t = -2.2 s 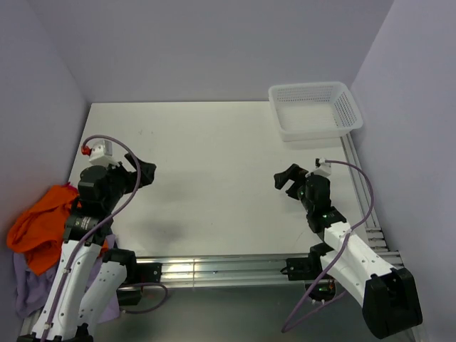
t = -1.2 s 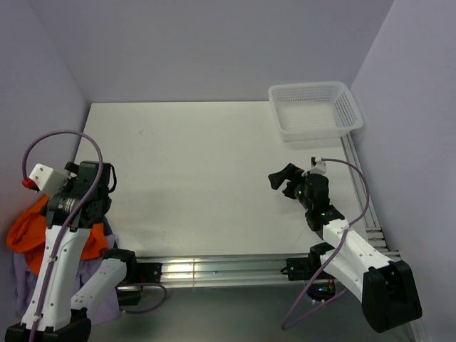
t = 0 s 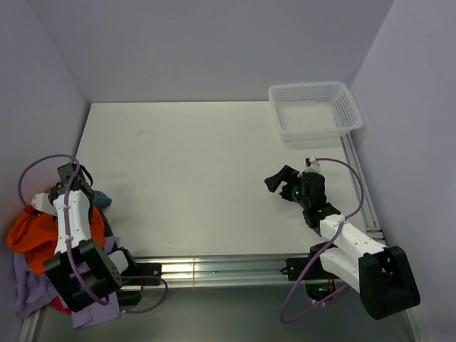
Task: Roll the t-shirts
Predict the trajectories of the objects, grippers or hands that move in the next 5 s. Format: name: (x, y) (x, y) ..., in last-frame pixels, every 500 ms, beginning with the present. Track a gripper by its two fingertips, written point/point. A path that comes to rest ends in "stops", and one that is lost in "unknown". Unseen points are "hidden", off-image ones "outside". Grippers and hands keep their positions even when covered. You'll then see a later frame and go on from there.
orange t-shirt: (54, 229) (83, 198) (151, 152) (216, 162) (211, 197) (210, 198) (210, 198) (225, 198) (235, 198) (238, 197) (233, 195)
robot's left gripper: (83, 222)/(83, 218) (87, 167)/(87, 167) (166, 96)/(166, 96) (209, 118)/(209, 118) (175, 139)/(193, 136) (178, 167)/(195, 164) (193, 176)/(207, 174) (199, 181)/(199, 181) (208, 180)/(221, 180) (234, 185)/(234, 185) (181, 147)/(181, 147)
robot's right gripper: (266, 179)/(282, 186) (267, 178)/(282, 184) (267, 177)/(282, 184) (272, 172)/(287, 178) (269, 179)/(282, 183) (246, 175)/(258, 177) (249, 179)/(249, 179) (265, 170)/(265, 170) (273, 174)/(273, 174) stops

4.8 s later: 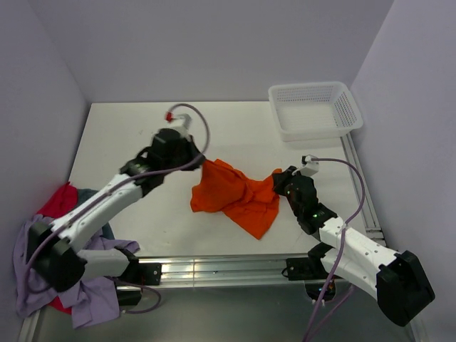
orange t-shirt: (237, 194) (226, 195) (223, 191) (222, 191) (220, 192) (219, 193) (213, 194) (211, 194) (211, 194) (210, 168) (213, 174)
robot's left gripper: (205, 159)/(205, 159) (170, 189)/(178, 187) (173, 182)/(184, 179) (192, 170)/(210, 172) (207, 168)/(221, 171) (213, 170)/(213, 170) (202, 175)/(202, 175) (200, 178)/(200, 178) (198, 180)/(198, 180) (177, 148)/(177, 148) (163, 139)/(163, 139)
robot's right gripper: (274, 174)/(274, 174) (274, 174)/(274, 174) (261, 169)/(261, 169) (222, 147)/(222, 147) (218, 156)/(218, 156) (215, 159)/(215, 159) (233, 183)/(243, 180) (237, 191)/(247, 189) (244, 184)/(244, 184) (264, 134)/(264, 134) (306, 123)/(306, 123)

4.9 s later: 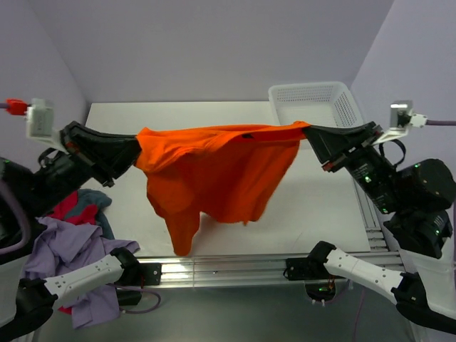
orange t-shirt: (214, 174) (208, 177) (202, 180) stops
robot's left gripper: (152, 136)/(152, 136) (196, 143)/(196, 143) (145, 154)/(153, 141) (132, 153)/(143, 138) (151, 167)/(162, 154) (157, 171)/(162, 166) (154, 164)/(156, 163) (148, 167)/(156, 161) (149, 173)/(157, 167) (147, 167)/(156, 160) (141, 166)/(154, 155)
robot's right gripper: (301, 122)/(301, 122) (276, 114)/(276, 114) (187, 92)/(201, 93) (211, 145)/(221, 144) (186, 224)/(196, 217) (201, 243)/(201, 243) (235, 219)/(241, 217) (193, 246)/(203, 237) (205, 244)/(205, 244) (241, 212)/(249, 211) (189, 243)/(197, 237)

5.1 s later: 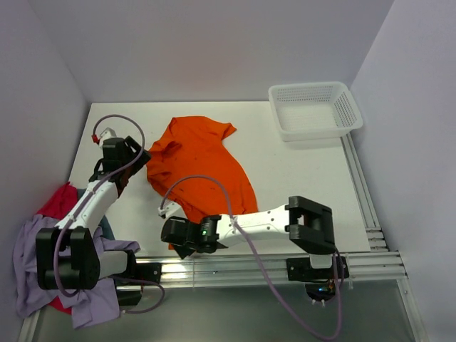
orange t-shirt: (201, 182) (201, 182) (201, 182) (201, 181) (205, 176) (210, 174) stops
robot's left gripper: (136, 165)/(148, 153) (127, 169)/(138, 156) (128, 167)/(138, 154) (128, 167)/(139, 154) (144, 173)/(155, 162) (155, 175)/(164, 168) (159, 180)/(168, 174) (156, 179)/(165, 173) (158, 175)/(158, 175) (136, 170)/(139, 167) (137, 179)/(145, 172)
robot's right gripper: (179, 249)/(187, 242) (171, 251)/(181, 243) (166, 249)/(178, 240) (176, 242)/(177, 242) (225, 230)/(225, 230) (247, 220)/(247, 220) (244, 220)/(244, 220) (243, 219)/(243, 219) (244, 218)/(244, 218) (250, 215)/(250, 215) (255, 209)/(255, 209)

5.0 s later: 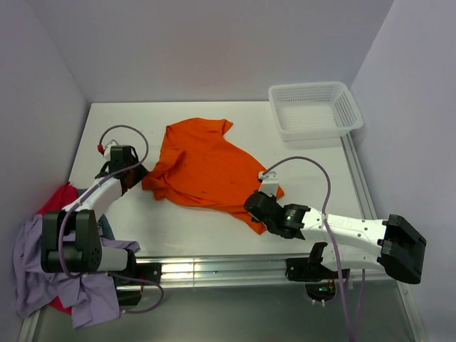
orange t-shirt: (210, 172) (211, 171) (211, 170) (211, 170) (211, 170) (211, 170) (212, 170) (212, 170) (200, 159) (178, 155) (163, 157)
robot's left gripper: (137, 178)/(144, 172) (140, 188)/(148, 181) (134, 190)/(142, 182) (136, 190)/(142, 182) (143, 196)/(145, 193) (145, 190)/(149, 185) (153, 178)/(154, 177) (151, 182)/(151, 182) (117, 135)/(117, 135) (33, 117)/(33, 117) (45, 69)/(45, 69)
robot's right gripper: (254, 207)/(254, 207) (255, 196)/(255, 196) (262, 191)/(262, 191) (262, 191)/(262, 191) (262, 191)/(262, 191) (262, 191)/(262, 191) (262, 191)/(262, 191) (262, 191)/(262, 191) (257, 157)/(257, 157) (285, 118)/(285, 118) (282, 89)/(282, 89)

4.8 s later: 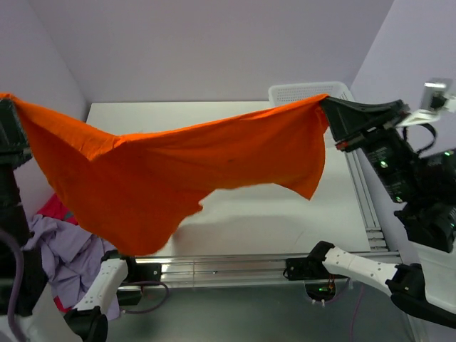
orange t-shirt: (157, 165) (175, 138) (184, 77) (194, 135) (191, 159) (190, 165) (190, 166) (189, 163) (189, 161) stops
robot's left gripper: (6, 94)/(6, 94) (83, 26)/(83, 26) (77, 32)/(77, 32) (123, 145)/(123, 145) (124, 171)/(124, 171) (121, 187)/(121, 187) (118, 186)/(118, 186) (121, 174)/(121, 174) (130, 163)/(130, 163) (131, 144)/(131, 144) (132, 140)/(132, 140)
robot's right gripper: (316, 93)/(316, 93) (258, 47)/(258, 47) (272, 50)/(272, 50) (259, 142)/(259, 142) (259, 186)/(259, 186) (266, 193)/(266, 193) (267, 193)/(267, 193) (262, 176)/(262, 176) (260, 171)/(260, 171) stops

